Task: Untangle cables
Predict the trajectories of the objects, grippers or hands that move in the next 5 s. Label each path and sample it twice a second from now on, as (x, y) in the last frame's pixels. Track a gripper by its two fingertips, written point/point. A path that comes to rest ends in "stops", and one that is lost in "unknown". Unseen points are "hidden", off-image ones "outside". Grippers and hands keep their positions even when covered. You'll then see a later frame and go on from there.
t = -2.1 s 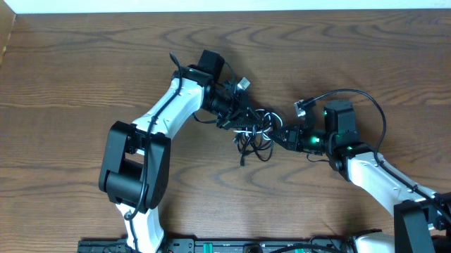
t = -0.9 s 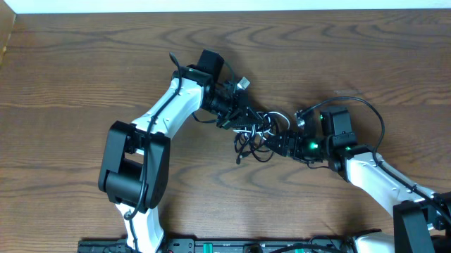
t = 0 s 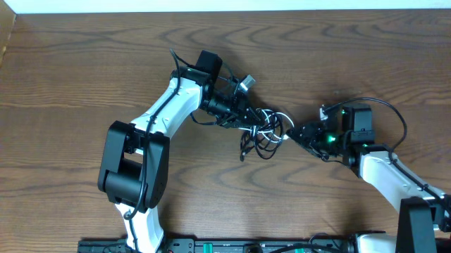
black cable: (261, 134) (270, 142) (271, 148) (276, 147) (276, 130) (277, 121) (282, 117) (289, 124) (290, 134) (290, 137) (290, 139)
white cable: (268, 127) (278, 135) (280, 143) (280, 131) (278, 115) (282, 105) (288, 101) (292, 113) (296, 127) (300, 132) (304, 137)
robot's left gripper: (263, 124)/(263, 123) (272, 132)/(273, 132) (252, 140)/(268, 139) (241, 138)/(259, 140) (217, 132)/(236, 130) (214, 131)/(234, 129) (214, 130)/(234, 128) (220, 129)/(239, 127) stops
robot's right gripper: (288, 132)/(295, 139) (290, 134)/(293, 137) (294, 138)/(294, 138) (298, 112)/(298, 112) (291, 69)/(291, 69) (292, 49)/(292, 49) (293, 41)/(293, 41) (295, 66)/(295, 66) (289, 90)/(289, 90) (301, 98)/(309, 97) (280, 123)/(299, 118)

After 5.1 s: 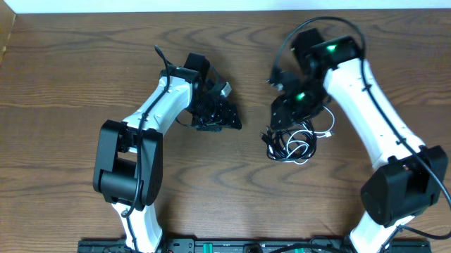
black cable: (290, 139) (290, 139) (290, 139) (279, 133) (265, 126) (277, 124) (278, 126) (273, 126) (272, 126) (269, 126) (261, 126)
white cable: (305, 138) (307, 137) (310, 135) (292, 134) (269, 134) (281, 132) (283, 134) (278, 140) (276, 139) (273, 138) (267, 135)
robot's left gripper: (222, 129)/(240, 127) (222, 129)/(240, 127) (222, 129)/(240, 127) (222, 129)/(240, 128) (243, 124)/(249, 120) (247, 125)/(253, 125) (250, 119)/(261, 121) (260, 129)/(265, 130) (239, 126)/(256, 128) (230, 126)/(249, 126) (237, 129)/(238, 129)
robot's right gripper: (273, 129)/(287, 123) (266, 165)/(275, 156) (282, 171)/(290, 163) (282, 164)/(282, 164) (275, 103)/(275, 103) (279, 101)/(279, 101) (279, 102)/(279, 102) (279, 102)/(282, 103) (289, 113)/(297, 113) (290, 127)/(301, 127) (291, 132)/(300, 133)

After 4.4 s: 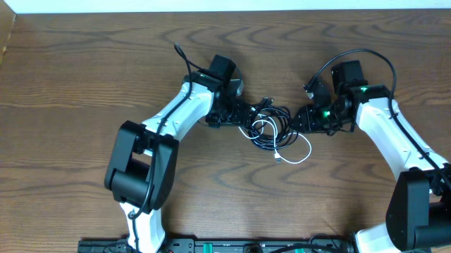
black cable: (271, 126) (262, 126) (254, 126) (247, 126) (247, 122) (243, 115) (245, 117) (249, 114) (251, 113) (256, 116) (262, 126)
white cable: (274, 138) (268, 136) (263, 133) (258, 131) (256, 127) (247, 117) (243, 111) (245, 106) (250, 105) (253, 108) (254, 119)
robot's left gripper: (230, 123)/(250, 123) (238, 129)/(239, 129) (238, 99)/(239, 100) (253, 105)/(253, 106) (253, 107)/(254, 108) (245, 79)/(246, 79) (237, 76)/(237, 74) (242, 78)/(242, 77) (236, 84)/(242, 65) (221, 87)/(243, 79) (236, 99)/(249, 100)
robot's right gripper: (291, 126)/(300, 126) (290, 133)/(301, 134) (292, 118)/(302, 117) (287, 109)/(302, 107) (291, 122)/(308, 122) (268, 135)/(284, 131) (241, 127)/(255, 117) (242, 122)/(249, 118) (254, 116)/(254, 116) (266, 120)/(266, 120) (274, 120)/(274, 120)

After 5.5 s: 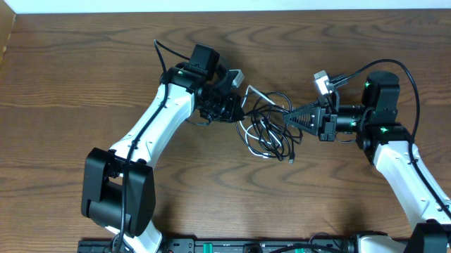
black cable: (272, 129) (262, 125) (264, 128) (257, 125) (247, 123) (247, 124) (247, 124) (247, 124) (248, 125) stops
white cable: (261, 124) (245, 123) (246, 124) (240, 122) (236, 121) (238, 122) (238, 122) (238, 122) (241, 122) (247, 122) (248, 121)
robot's left gripper: (243, 116)/(244, 116) (205, 114)/(207, 114) (183, 113)/(184, 113) (180, 112)/(181, 111) (178, 117)/(200, 109) (207, 109)/(226, 105) (228, 113)/(248, 113) (212, 105)/(226, 102) (230, 122)/(237, 120) (238, 124)/(246, 123) (243, 124)/(244, 123)
robot's right gripper: (283, 117)/(283, 117) (302, 108)/(302, 108) (325, 119)/(325, 119) (339, 129)/(355, 137) (324, 129)/(347, 139) (310, 131)/(333, 136) (310, 131)/(336, 137) stops

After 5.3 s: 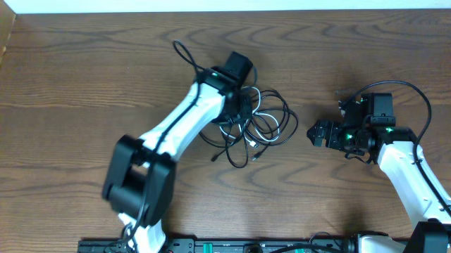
black cable: (251, 125) (242, 97) (242, 120) (243, 126) stops
white cable: (249, 120) (245, 93) (241, 102) (225, 84) (208, 74) (196, 82) (184, 84) (171, 84) (158, 84) (154, 85) (155, 88)
robot's left gripper: (240, 118)/(241, 118) (243, 69)/(244, 69) (241, 60)/(242, 61) (228, 6)/(230, 7) (145, 2)/(148, 4) outside/(157, 0) outside (132, 39)/(133, 39) (154, 82)/(154, 81) (156, 88)/(157, 87) (160, 91)/(161, 91)
robot's right gripper: (309, 133)/(337, 140) (301, 134)/(328, 140) (301, 134)/(328, 140) (301, 135)/(328, 141) (301, 141)/(329, 147) stops

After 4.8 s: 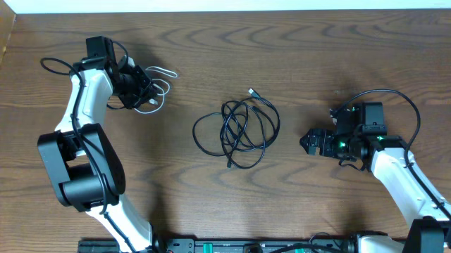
white cable: (154, 86) (156, 89) (166, 97) (212, 74) (265, 90) (271, 106) (267, 106) stops
robot's left gripper: (157, 92)/(158, 91) (169, 92)/(169, 92) (185, 89)/(186, 89) (235, 45)/(236, 44) (296, 91)/(297, 91) (273, 124)/(283, 124) (263, 117)/(291, 118) (222, 79)/(252, 76) (187, 97)/(219, 92) stops
robot's right gripper: (302, 141)/(329, 147) (302, 141)/(329, 147) (301, 136)/(329, 142) (297, 134)/(322, 145) (301, 136)/(327, 147) (301, 138)/(327, 150) (292, 129)/(312, 144) (289, 128)/(308, 144) (279, 117)/(295, 130) (271, 109)/(282, 121) (272, 105)/(280, 115)

